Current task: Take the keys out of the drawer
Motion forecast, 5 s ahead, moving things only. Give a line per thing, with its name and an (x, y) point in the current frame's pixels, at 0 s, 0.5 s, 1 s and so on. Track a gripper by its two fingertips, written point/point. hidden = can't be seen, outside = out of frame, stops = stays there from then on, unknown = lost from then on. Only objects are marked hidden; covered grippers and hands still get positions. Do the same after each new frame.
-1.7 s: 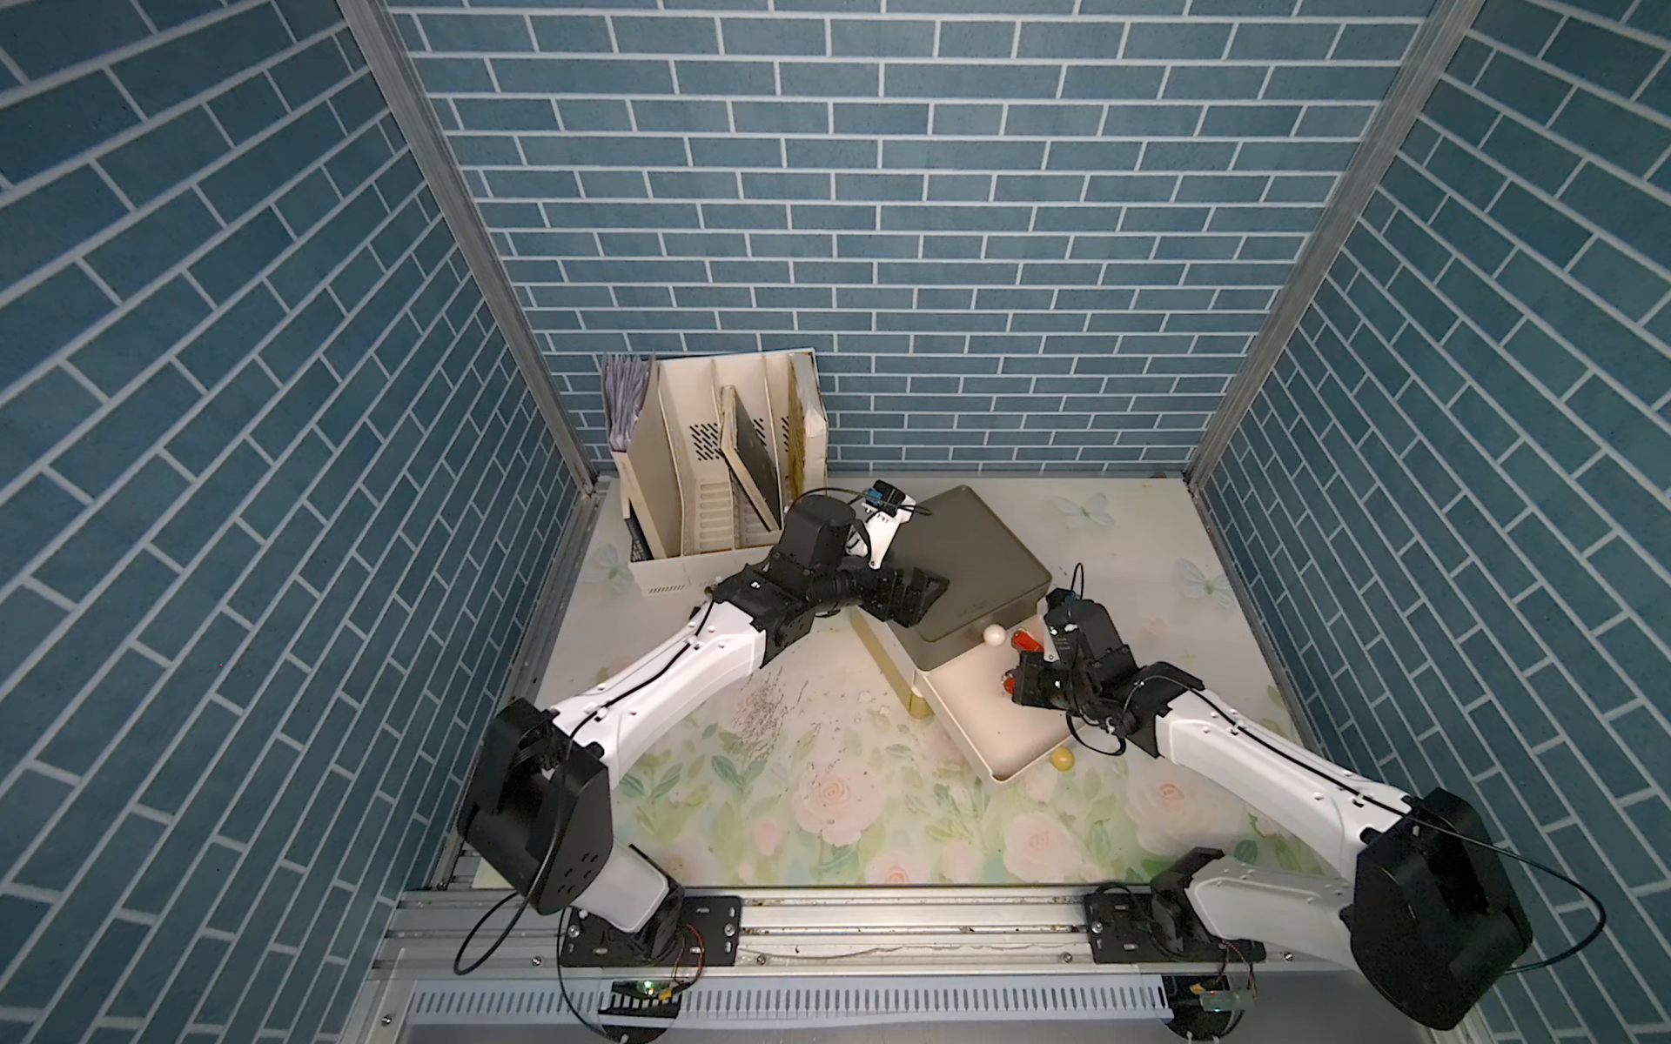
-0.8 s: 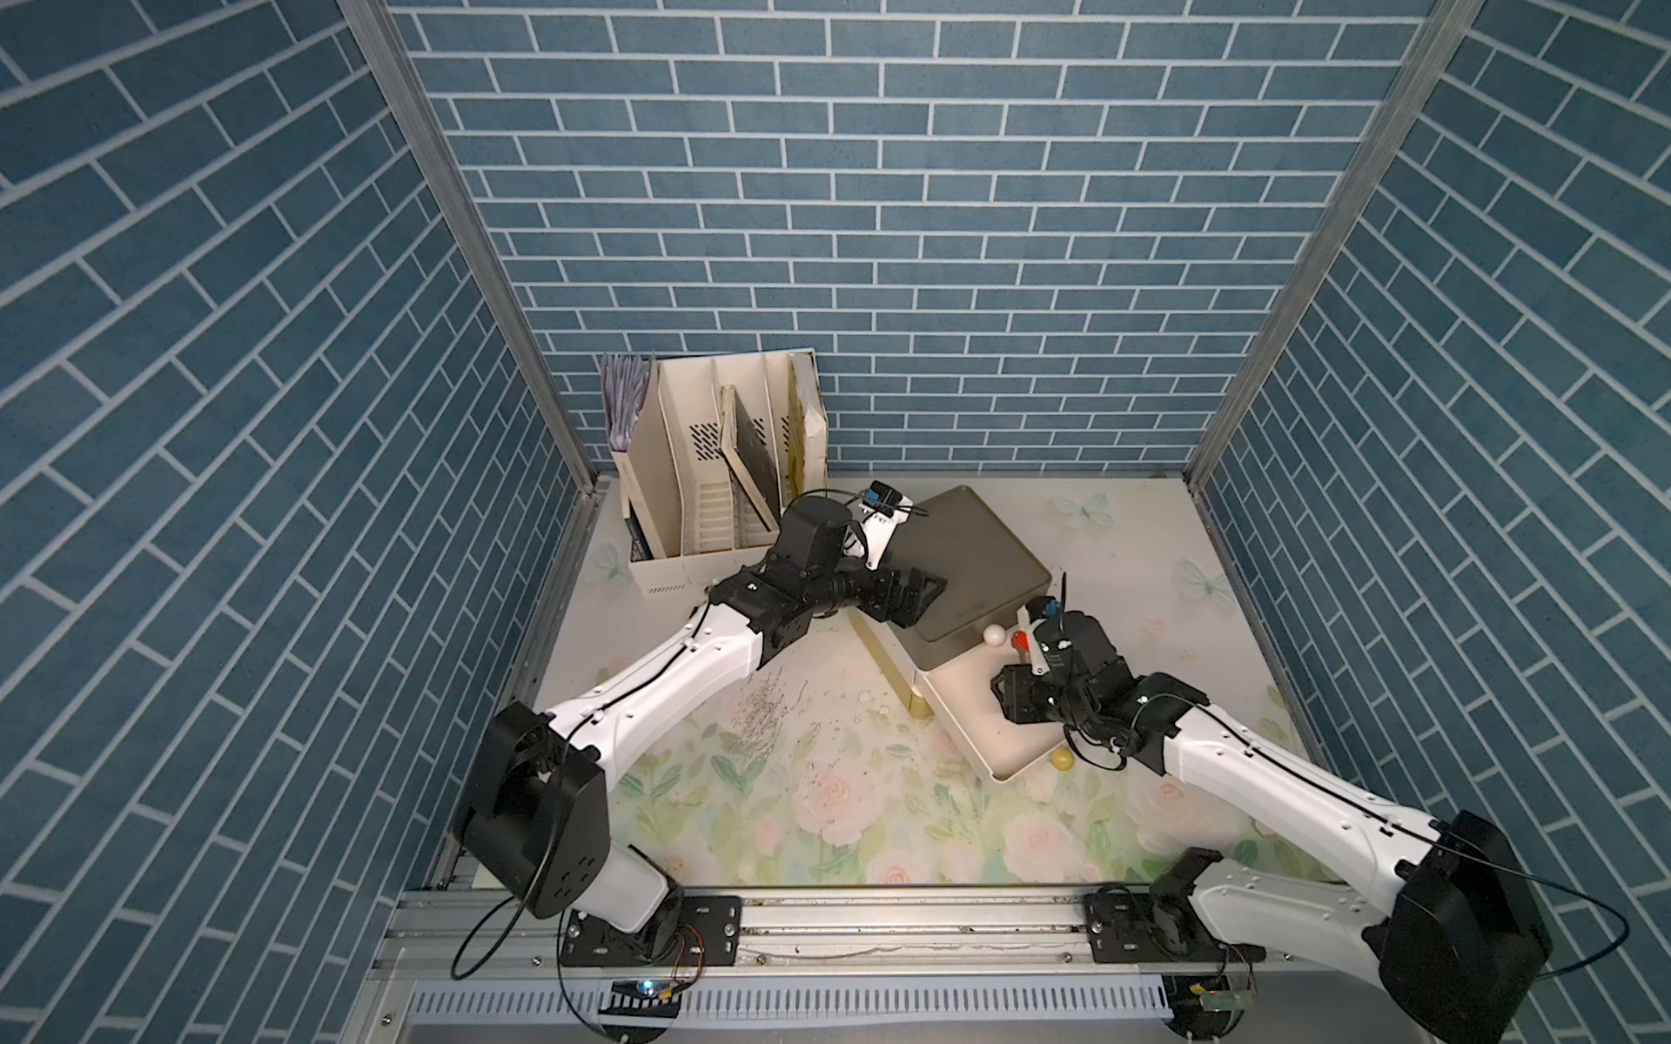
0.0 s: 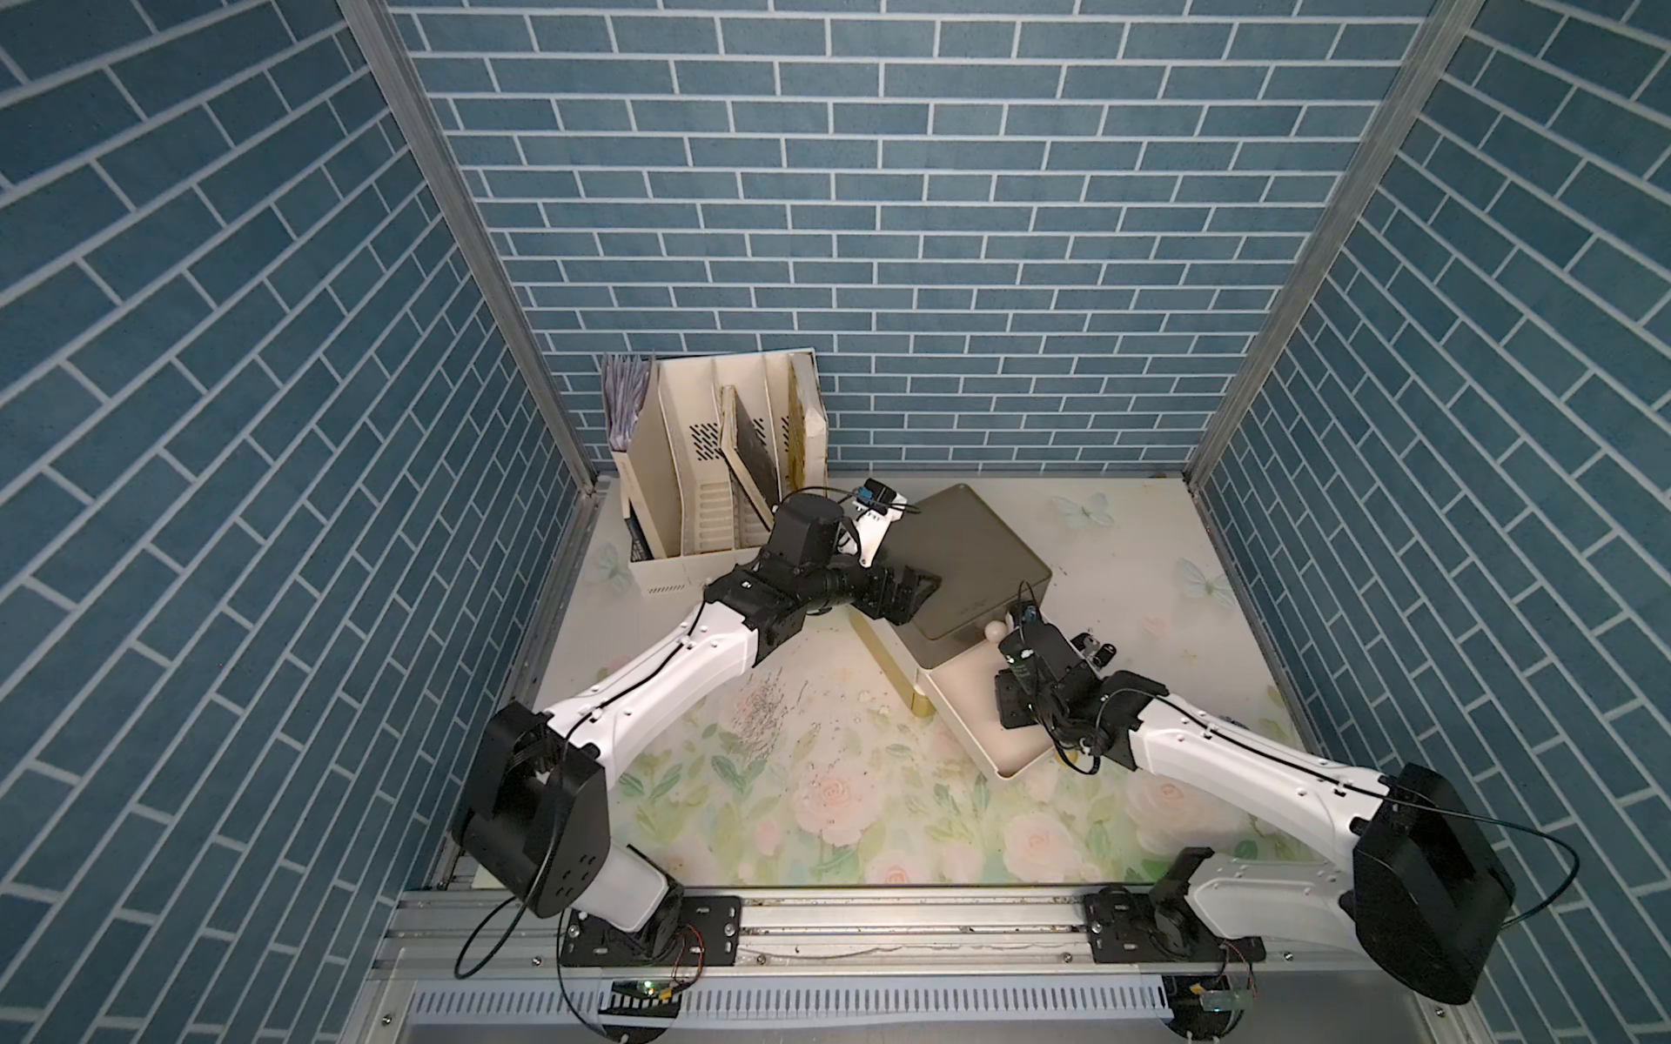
right gripper: (1005, 702)/(1003, 681) (1008, 699)/(1005, 679) (1029, 684)/(1029, 660) (1022, 673)/(1024, 654) (1021, 677)/(1023, 663) (1017, 677)/(1018, 662) (1009, 691)/(1008, 674) stops

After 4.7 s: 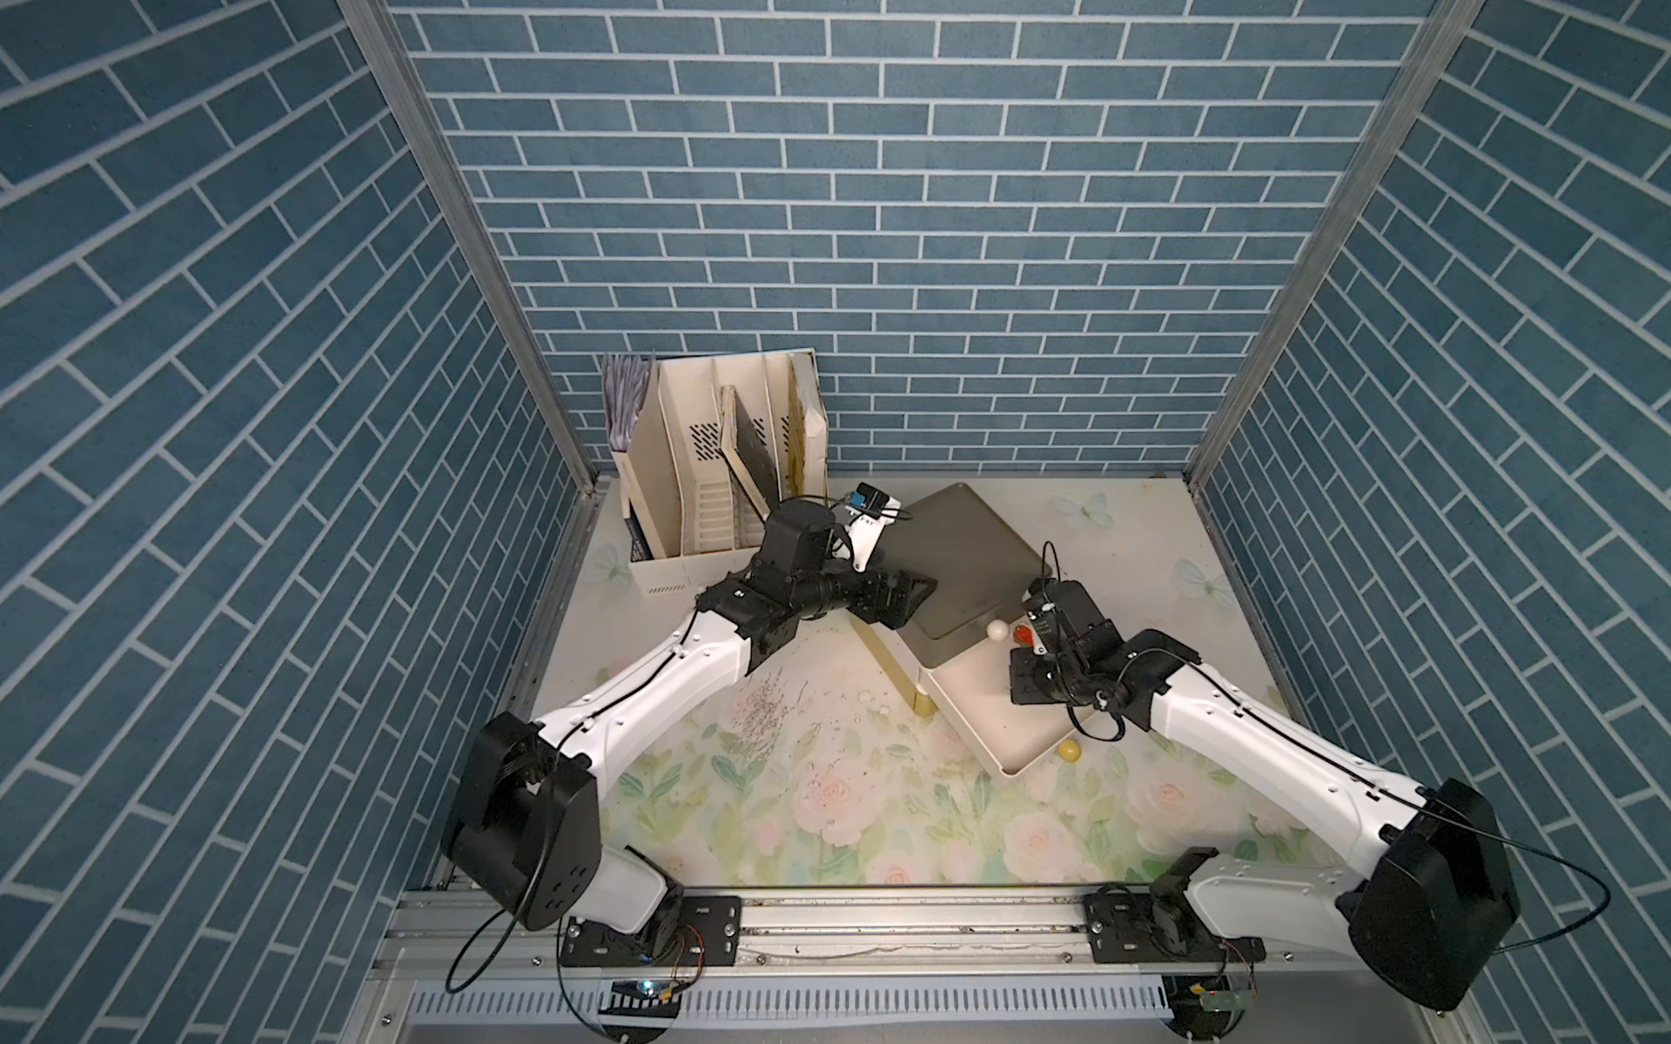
right gripper: (1016, 692)/(1013, 671) (1015, 694)/(1012, 673) (1013, 699)/(1010, 679) (1016, 699)/(1013, 679) (1016, 679)/(1013, 658) (1023, 683)/(1019, 662) (1026, 690)/(1022, 669) (1022, 697)/(1019, 676) (1024, 696)/(1022, 678) (1030, 689)/(1028, 676) (1051, 664)/(1048, 652)

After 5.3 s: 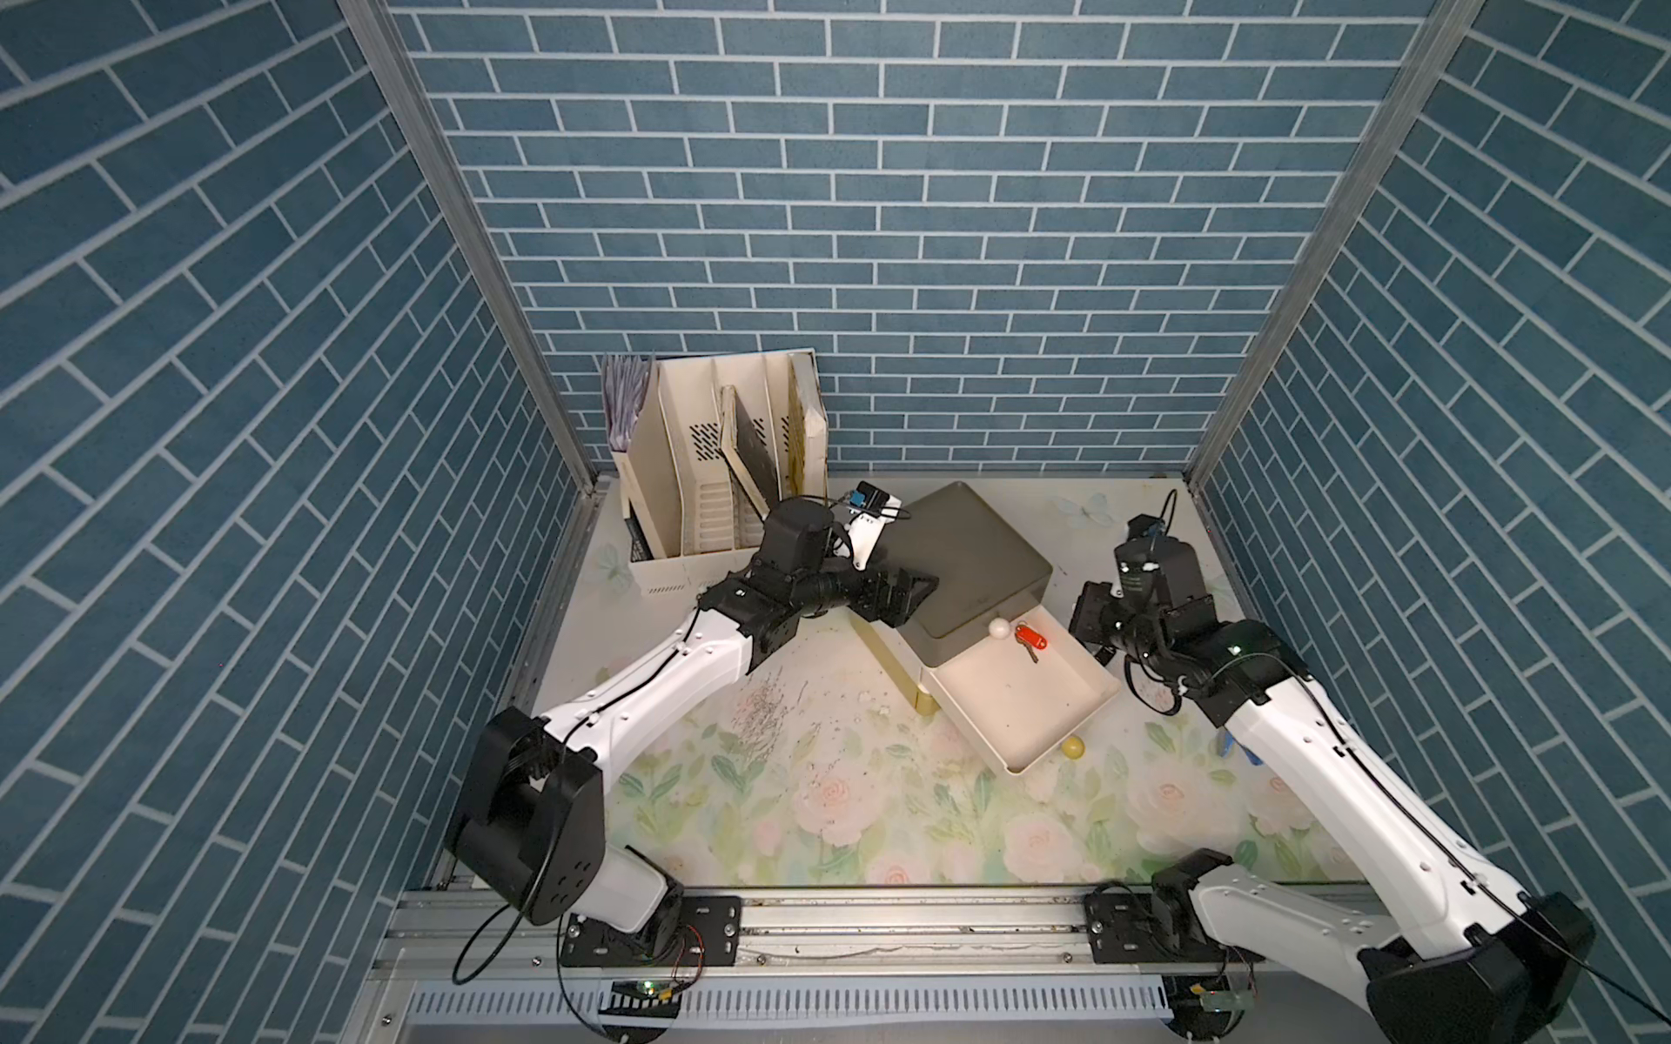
left gripper: (937, 582)/(906, 619) (935, 582)/(906, 619) (933, 582)/(905, 619) (932, 582)/(903, 619) (932, 582)/(903, 619) (936, 576)/(907, 611) (951, 562)/(923, 594) (968, 563)/(938, 594) stops
right gripper: (1076, 634)/(1073, 624) (1154, 637)/(1154, 626) (1140, 660)/(1140, 650) (1125, 684)/(1125, 673) (1136, 667)/(1138, 651) (1076, 633)/(1075, 615) (1043, 632)/(1042, 614) (1031, 639)/(1032, 621) (1020, 651)/(1023, 632) stops

